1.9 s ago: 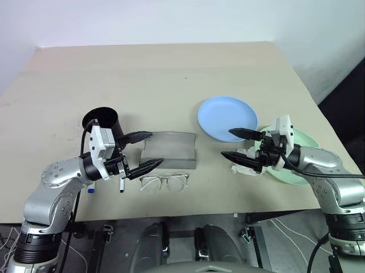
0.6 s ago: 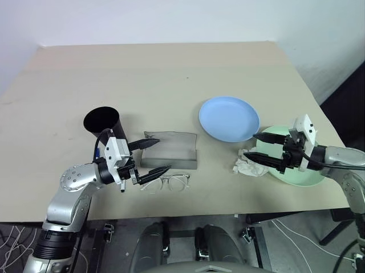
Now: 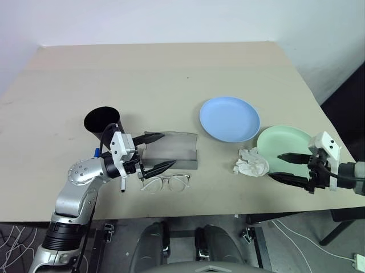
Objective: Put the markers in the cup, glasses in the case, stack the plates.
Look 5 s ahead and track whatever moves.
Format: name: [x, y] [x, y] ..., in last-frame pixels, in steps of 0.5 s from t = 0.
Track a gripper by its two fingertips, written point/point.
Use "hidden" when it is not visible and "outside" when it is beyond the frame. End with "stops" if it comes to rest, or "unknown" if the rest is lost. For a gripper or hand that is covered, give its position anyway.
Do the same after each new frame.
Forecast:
green plate: [290, 155] [290, 155] [296, 147] [302, 139] [278, 120] [235, 115] [228, 116] stops
crumpled white tissue: [250, 162] [250, 162] [251, 161] [252, 161] [252, 161] [252, 161] [252, 161] [252, 161] [252, 161] [253, 162] [253, 142]
right gripper: [277, 156]/[267, 174] [274, 169]/[265, 187] [287, 158]/[279, 169] [300, 147]/[294, 150] [274, 130]/[269, 134] [233, 129]/[230, 133] [227, 119]/[221, 132] [233, 110]/[225, 131] [239, 132]/[233, 153] [246, 154]/[241, 175] [249, 140]/[244, 155]

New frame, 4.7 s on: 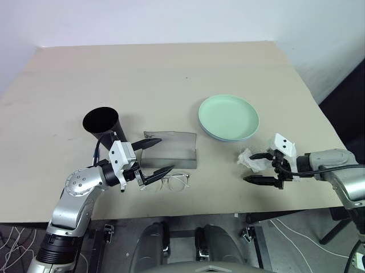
green plate: [229, 117] [229, 117] [229, 117] [228, 117] [227, 116] [226, 116] [222, 114] [222, 114] [220, 114] stops
crumpled white tissue: [254, 161] [252, 129] [250, 96] [235, 104] [226, 112] [221, 116] [220, 115] stops
clear-framed glasses: [164, 183] [164, 183] [164, 183] [164, 183] [164, 183] [164, 183] [161, 184] [161, 184] [160, 185] [160, 182] [159, 161]
grey glasses case: [169, 151] [169, 151] [169, 151] [168, 151] [168, 151] [166, 151] [164, 151] [163, 150] [161, 149] stops
blue-capped marker: [94, 170] [94, 170] [94, 170] [93, 170] [92, 171] [91, 172] [88, 173] [87, 173] [86, 174] stops
black-capped marker: [122, 173] [122, 173] [122, 173] [122, 173] [121, 173] [120, 174] [117, 175] stops
left gripper: [162, 139]/[175, 165] [161, 139]/[174, 165] [160, 139]/[173, 164] [142, 142]/[159, 166] [121, 146]/[141, 168] [106, 148]/[129, 169] [111, 146]/[133, 167] [118, 147]/[138, 168] [120, 147]/[141, 168] [120, 148]/[142, 168] [115, 149]/[136, 169]
right gripper: [249, 158]/[243, 179] [248, 128]/[244, 140] [248, 98]/[246, 101] [225, 108]/[225, 115] [207, 118]/[208, 132] [185, 143]/[191, 163] [168, 172]/[179, 193] [163, 174]/[171, 193] [162, 179]/[167, 190] [161, 179]/[163, 182] [161, 156]/[162, 159]

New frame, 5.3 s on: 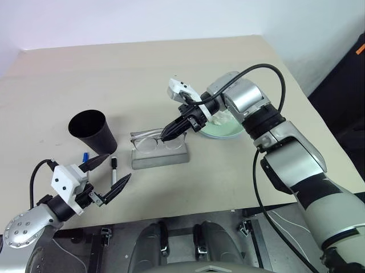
clear-framed glasses: [159, 140] [158, 146] [158, 152] [158, 153] [159, 154] [159, 153] [159, 151] [159, 151] [160, 152] hidden hidden
grey glasses case: [159, 149] [159, 149] [159, 149] [160, 152] [160, 152] [159, 150] [159, 148] [159, 148] [160, 151] [162, 156] [162, 157]
left gripper: [109, 154]/[132, 173] [102, 156]/[126, 175] [94, 159]/[120, 177] [98, 155]/[124, 174] [102, 155]/[126, 174] [103, 156]/[127, 175] [104, 156]/[128, 175] [104, 157]/[127, 176] [101, 159]/[124, 178] stops
right gripper: [160, 137]/[162, 140] [159, 144]/[160, 147] [157, 150]/[158, 154] [158, 152]/[159, 155] [159, 150]/[160, 157] [157, 140]/[158, 146] [156, 128]/[156, 133] [155, 123]/[155, 125] [157, 131]/[158, 133] [160, 141]/[161, 143] [157, 142]/[158, 145]

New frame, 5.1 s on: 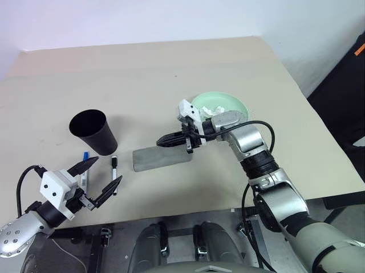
blue-capped marker: [84, 175] [84, 175] [84, 175] [84, 175] [87, 172] [84, 173] [75, 169] [48, 146] [21, 123] [17, 105] [43, 92]
left gripper: [99, 157]/[122, 176] [96, 158]/[121, 176] [93, 158]/[118, 175] [62, 165]/[94, 175] [56, 171]/[87, 173] [59, 174]/[90, 176] [58, 170]/[85, 173] [39, 150]/[57, 151] [19, 129]/[29, 129] [19, 110]/[23, 110] [43, 98]/[49, 98]
right gripper: [156, 142]/[157, 144] [164, 148]/[164, 151] [163, 147]/[163, 150] [167, 139]/[168, 141] [172, 133]/[173, 135] [172, 131]/[173, 133] [174, 129]/[174, 131] [174, 125]/[175, 128] [175, 122]/[175, 124] [176, 119]/[176, 124] [178, 116]/[176, 129]

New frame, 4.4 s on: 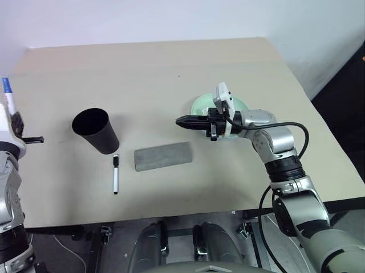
blue-capped marker: [12, 107] [38, 94] [63, 81] [78, 81] [85, 91] [91, 100] [92, 136] [95, 138] [105, 130] stops
left gripper: [14, 113]/[18, 112] [38, 100]/[44, 100] [62, 87]/[70, 88] [75, 88]/[84, 88] [83, 96]/[91, 97] [88, 105]/[97, 106] [79, 101]/[107, 109] [56, 93]/[90, 100] [55, 115]/[92, 120] [61, 130]/[98, 135] [77, 152]/[111, 158]
right gripper: [176, 120]/[176, 123] [177, 117]/[176, 128] [179, 114]/[176, 133] [181, 111]/[175, 134] [182, 110]/[176, 134] [182, 110]/[177, 133] [183, 110]/[177, 133] [183, 110]/[178, 133] [181, 107]/[177, 129] stops

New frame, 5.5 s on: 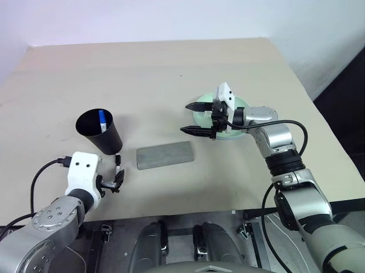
black-capped marker: [117, 173] [117, 173] [117, 173] [114, 172] [113, 164] [114, 140] [120, 115] [95, 77] [79, 72] [80, 89] [84, 101]
left gripper: [95, 165]/[124, 170] [103, 170]/[131, 175] [107, 171]/[129, 175] [112, 172]/[116, 173] [110, 164]/[115, 165] [112, 141]/[117, 143] [117, 115]/[124, 116] [91, 77]/[100, 79] [76, 74]/[85, 76] [77, 91]/[85, 92] [81, 102]/[89, 103]

